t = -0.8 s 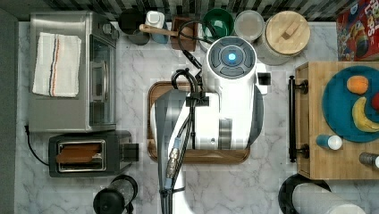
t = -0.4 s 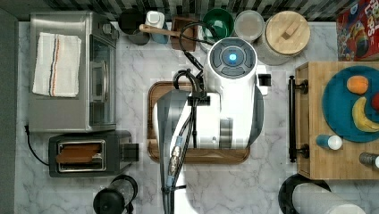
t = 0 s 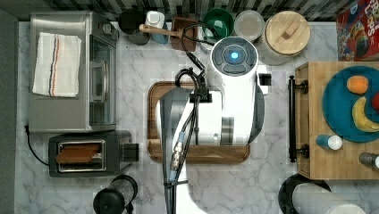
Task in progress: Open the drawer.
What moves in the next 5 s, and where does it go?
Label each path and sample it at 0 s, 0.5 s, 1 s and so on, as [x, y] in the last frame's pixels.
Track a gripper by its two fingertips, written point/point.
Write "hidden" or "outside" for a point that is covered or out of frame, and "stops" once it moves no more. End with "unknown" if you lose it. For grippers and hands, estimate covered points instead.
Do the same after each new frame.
robot gripper: [219, 81]/[223, 81] [223, 87]/[227, 86] [229, 96]/[233, 93] [244, 106]/[248, 102] [264, 114]/[267, 110] [273, 116]/[277, 113] [282, 118]/[285, 115] [289, 120]/[292, 116] stops

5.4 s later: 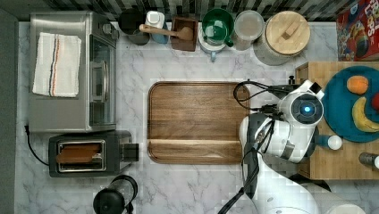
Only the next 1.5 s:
wooden drawer with black handle: [330, 120] [325, 120] [302, 120] [283, 120]
robot gripper: [293, 119]/[296, 115] [286, 118]/[290, 114] [262, 114]/[265, 110] [242, 111]/[246, 108]

